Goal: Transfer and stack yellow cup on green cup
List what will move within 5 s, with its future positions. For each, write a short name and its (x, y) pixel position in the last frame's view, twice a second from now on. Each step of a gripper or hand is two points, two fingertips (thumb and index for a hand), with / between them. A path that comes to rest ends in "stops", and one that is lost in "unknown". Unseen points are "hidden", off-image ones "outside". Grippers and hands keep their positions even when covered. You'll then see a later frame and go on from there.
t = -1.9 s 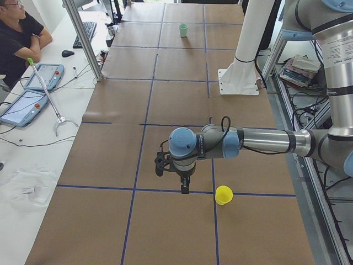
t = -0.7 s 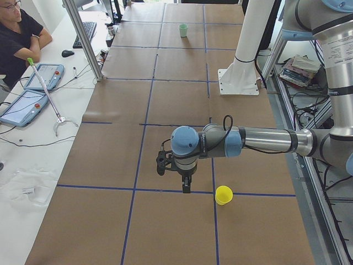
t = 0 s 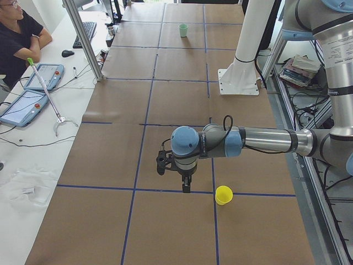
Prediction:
hand on the left: (33, 37)/(36, 35) (33, 37)/(36, 35) (33, 37)/(36, 35) (33, 37)/(36, 35) (33, 37)/(36, 35) (33, 37)/(36, 35) (33, 37)/(36, 35) (33, 37)/(36, 35) (33, 37)/(36, 35) (33, 36)/(36, 35) (51, 42)/(55, 43)
robot's left gripper: (187, 188)/(188, 168) (187, 180)/(185, 160) (187, 174)/(180, 157) (188, 173)/(180, 159) (188, 175)/(178, 164) (190, 174)/(177, 166) (198, 174)/(183, 170) (212, 177)/(194, 177) (224, 177)/(206, 181) (223, 177)/(206, 181) (225, 182)/(208, 188)

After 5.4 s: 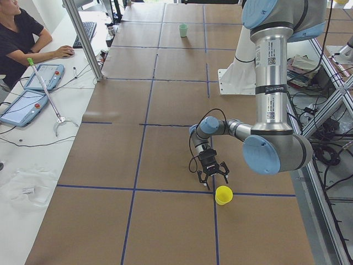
yellow cup: (223, 195) (223, 195) (223, 195) (223, 195) (224, 196) (219, 194) (197, 184) (176, 174) (156, 160) (145, 130) (137, 102)
robot's left gripper: (227, 185)/(210, 191) (228, 187)/(211, 193) (229, 190)/(213, 196) (230, 193)/(213, 199) (231, 197)/(216, 203) (233, 202)/(221, 207) (227, 207)/(213, 210) (187, 195)/(174, 191) (157, 165)/(147, 159) (141, 131)/(135, 124) (136, 105)/(136, 97)
robot's right gripper: (186, 7)/(185, 4) (186, 7)/(185, 4) (186, 7)/(184, 4) (186, 7)/(184, 4) (186, 6)/(184, 4) (186, 6)/(184, 3) (186, 6)/(184, 3) (185, 6)/(184, 3) (185, 6)/(183, 3) (184, 5)/(181, 3) (180, 6)/(177, 3)

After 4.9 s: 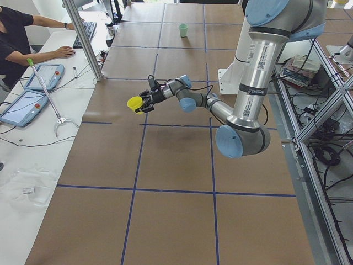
yellow cup: (136, 105) (146, 89) (156, 74) (166, 58) (168, 59) (170, 59) stops
hand on the right: (79, 29)/(85, 24) (80, 29)/(86, 24) (80, 29)/(86, 23) (81, 28)/(87, 23) (82, 29)/(89, 26) (83, 29)/(89, 25) (82, 28)/(89, 23) (82, 28)/(88, 23) (82, 28)/(88, 23) (76, 35)/(82, 32) (76, 36)/(82, 33)
robot's left gripper: (136, 110)/(134, 102) (147, 83)/(149, 77) (156, 65)/(162, 61) (162, 59)/(170, 56) (164, 61)/(172, 58) (167, 61)/(175, 58) stops
robot's right gripper: (181, 5)/(178, 2) (178, 6)/(173, 3) (170, 12)/(166, 10) (166, 26)/(164, 24) (168, 36)/(166, 33) (167, 46)/(167, 42) (165, 52)/(165, 48) (167, 54)/(166, 50) (169, 56)/(168, 52) (171, 58)/(170, 55) (171, 58)/(170, 56)

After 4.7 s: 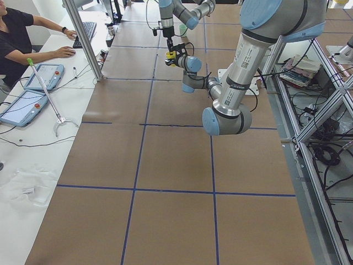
yellow cup: (172, 59) (171, 58) (170, 52) (168, 43) (166, 34) (169, 26) (177, 20) (179, 20) (180, 20) stops
hand on the right: (73, 39)/(79, 37) (78, 33)/(84, 29) (80, 30)/(86, 26) stops
robot's left gripper: (167, 60)/(175, 57) (167, 61)/(176, 57) (166, 61)/(177, 57) (166, 61)/(177, 57) (164, 62)/(175, 58) (165, 64)/(175, 60) (166, 66)/(177, 61) (167, 69)/(178, 64) stops
robot's right gripper: (171, 58)/(170, 56) (170, 58)/(170, 57) (169, 56)/(169, 56) (164, 47)/(164, 47) (165, 35)/(165, 34) (172, 24)/(172, 24) (179, 20)/(179, 20) (181, 20)/(182, 20) stops

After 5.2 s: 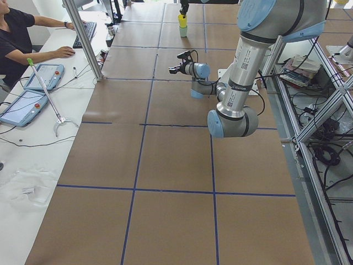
yellow cup: (183, 21) (183, 22) (183, 25) (184, 28) stops
hand on the right: (81, 30)/(87, 25) (81, 29)/(87, 24) (81, 29)/(87, 24) (81, 29)/(87, 24) (76, 33)/(81, 30) (74, 36)/(79, 34) (74, 37)/(79, 35) (77, 35)/(85, 32) (79, 33)/(88, 29) (74, 35)/(81, 32) (68, 39)/(75, 37)
robot's left gripper: (170, 69)/(180, 65) (170, 69)/(180, 64) (170, 69)/(180, 64) (160, 76)/(170, 72) (141, 92)/(151, 86) (129, 109)/(136, 101) (117, 130)/(124, 119) (102, 162)/(112, 147) (118, 202)/(126, 182) (148, 206)/(153, 185) (164, 198)/(166, 176)
robot's right gripper: (184, 21)/(185, 21) (185, 22)/(185, 22) (184, 23)/(186, 20) (181, 21)/(186, 17) (179, 18)/(183, 14) (179, 14)/(181, 10) (180, 13)/(180, 8) (180, 11)/(180, 7) (181, 10)/(181, 6) (183, 10)/(184, 6) (185, 10)/(185, 6)

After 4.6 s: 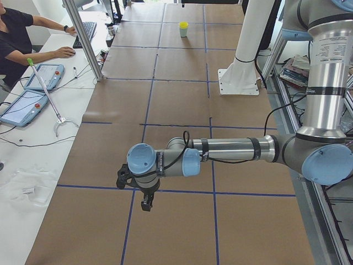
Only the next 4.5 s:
hand on the right: (73, 35)/(81, 32) (68, 40)/(74, 38) (62, 45)/(67, 43) (62, 45)/(67, 44) (62, 45)/(67, 44) (62, 45)/(67, 44) (62, 45)/(67, 44) (62, 45)/(67, 44) (65, 42)/(71, 41) (72, 38)/(77, 34)
robot's left gripper: (150, 205)/(156, 184) (166, 197)/(168, 176) (173, 198)/(176, 177) (175, 193)/(178, 173) (175, 192)/(179, 172) (174, 191)/(177, 171) (172, 189)/(174, 169) (172, 188)/(175, 167) (179, 184)/(181, 164) (180, 186)/(182, 166)
robot's right gripper: (184, 10)/(184, 6) (185, 10)/(185, 6) (187, 10)/(187, 6) (189, 9)/(188, 5) (190, 6)/(189, 2) (186, 4)/outside stops

